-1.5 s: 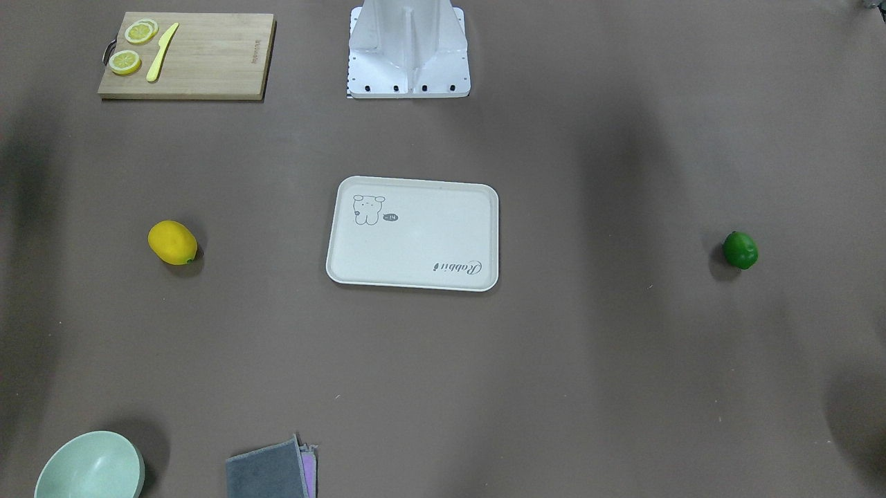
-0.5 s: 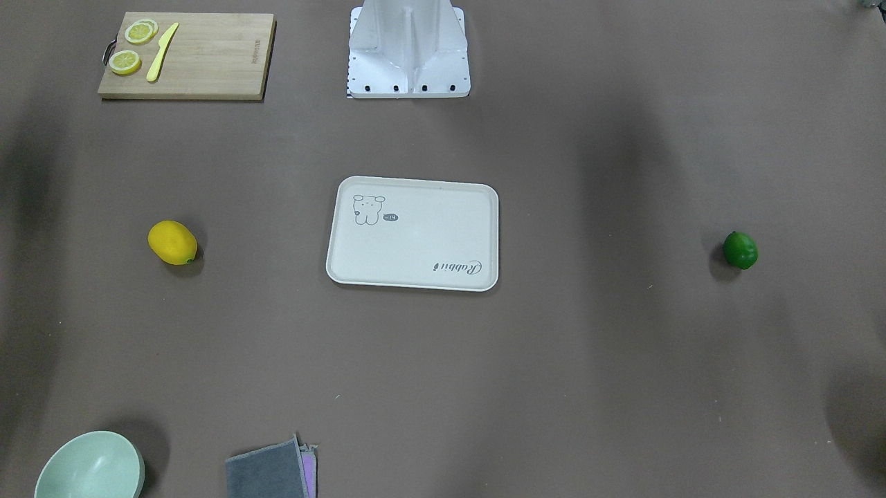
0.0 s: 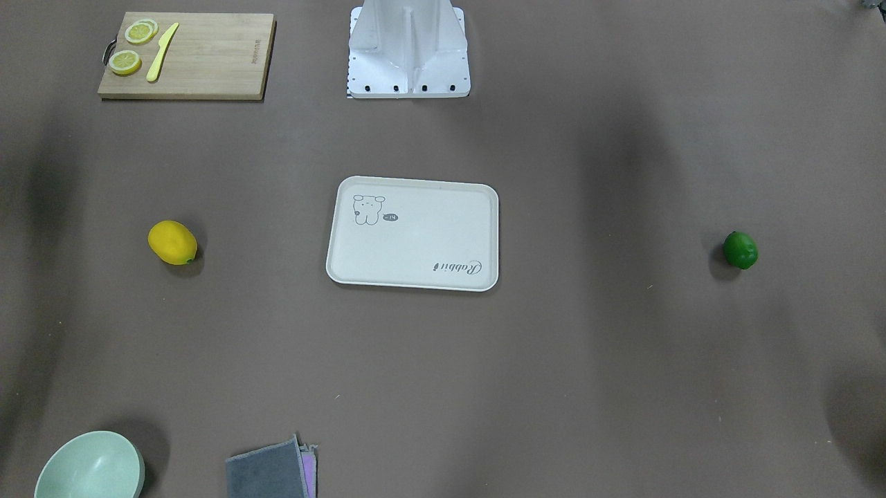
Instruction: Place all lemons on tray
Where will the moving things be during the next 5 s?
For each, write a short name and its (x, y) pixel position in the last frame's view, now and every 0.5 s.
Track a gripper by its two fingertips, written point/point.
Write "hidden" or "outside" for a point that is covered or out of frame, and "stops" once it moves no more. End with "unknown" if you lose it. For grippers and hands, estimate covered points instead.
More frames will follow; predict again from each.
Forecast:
green lime: (739, 250) (739, 250) (739, 250) (739, 250) (739, 250) (736, 245) (732, 238) (704, 229) (615, 218) (539, 226) (479, 231)
robot's left gripper: outside outside/(880, 188) (825, 217)/(777, 218) (785, 239)/(739, 237) (767, 244)/(722, 241) (760, 249)/(717, 246) (744, 244)/(720, 242) (719, 226)/(695, 221) (615, 216)/(592, 205) (529, 229)/(506, 218) (484, 229)/(461, 220)
robot's right gripper: outside outside (38, 260)/outside (119, 256)/(59, 260) (177, 246)/(120, 256) (180, 243)/(126, 256) (191, 234)/(139, 248) (190, 234)/(140, 250) (195, 234)/(146, 251) (191, 239)/(152, 253) (197, 247)/(162, 261)

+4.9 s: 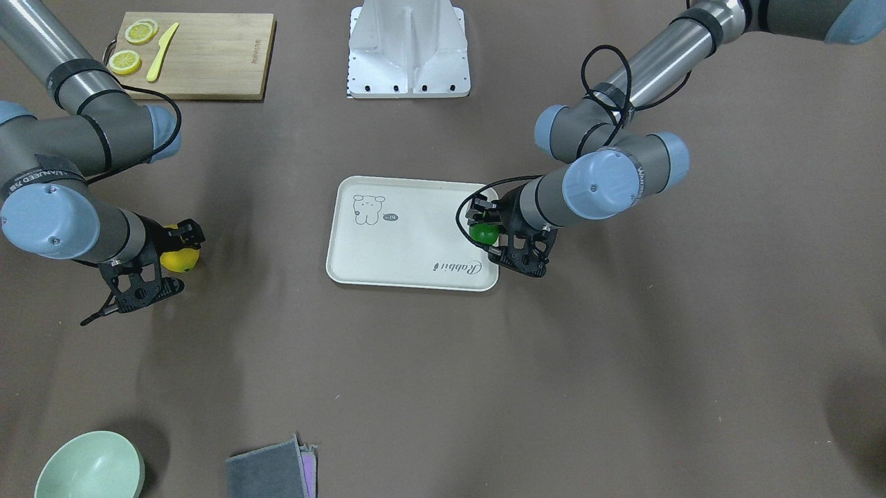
yellow lemon: (177, 249) (212, 248) (247, 247) (289, 241) (345, 223) (363, 221) (364, 226) (358, 227) stops
green lime: (485, 231) (465, 231) (446, 231) stops
robot's left gripper: (493, 231)/(470, 222) (475, 226)/(452, 217) (486, 229)/(447, 215) (543, 252)/(498, 241) (693, 283)/(646, 270) (856, 274)/(801, 260) outside outside outside outside outside
robot's right gripper: (195, 244)/(161, 257) (212, 248)/(177, 266) (248, 247)/(215, 271) (310, 225)/(283, 253) (370, 203)/(349, 233) (366, 208)/(346, 236) (362, 212)/(336, 248) (323, 233)/(286, 274) (216, 273)/(167, 309) (109, 277)/(52, 305) (0, 253)/outside

